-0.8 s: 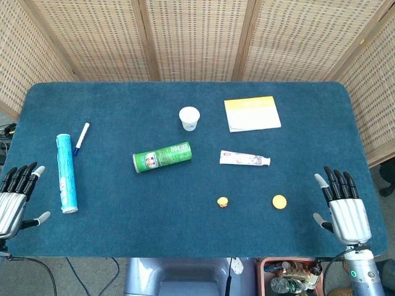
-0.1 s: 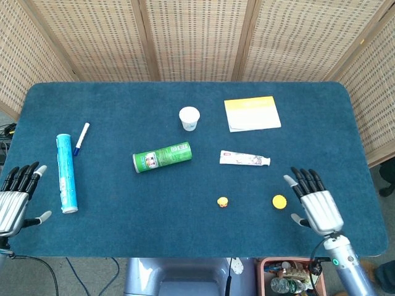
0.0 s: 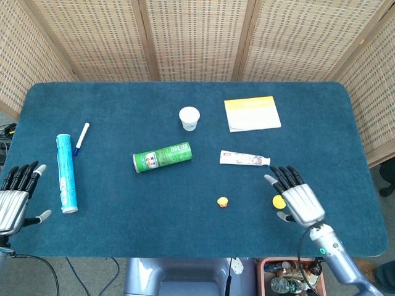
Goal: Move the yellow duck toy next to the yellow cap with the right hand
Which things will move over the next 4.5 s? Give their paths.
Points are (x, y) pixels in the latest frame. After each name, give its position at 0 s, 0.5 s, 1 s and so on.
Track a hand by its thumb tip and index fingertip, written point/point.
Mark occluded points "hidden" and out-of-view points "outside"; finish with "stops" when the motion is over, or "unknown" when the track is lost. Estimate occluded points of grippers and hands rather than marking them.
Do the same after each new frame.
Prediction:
yellow duck toy: (223, 202) (223, 202) (223, 202) (222, 202) (234, 195) (267, 197) (273, 199) (277, 201) stops
right robot hand: (278, 213)/(265, 176) (237, 205)/(223, 184) (228, 208)/(217, 192) (223, 208)/(216, 197) (235, 201)/(229, 191) (267, 203)/(262, 193) (273, 205)/(268, 195) (277, 208)/(270, 193) (281, 212)/(269, 185) (284, 214)/(271, 179)

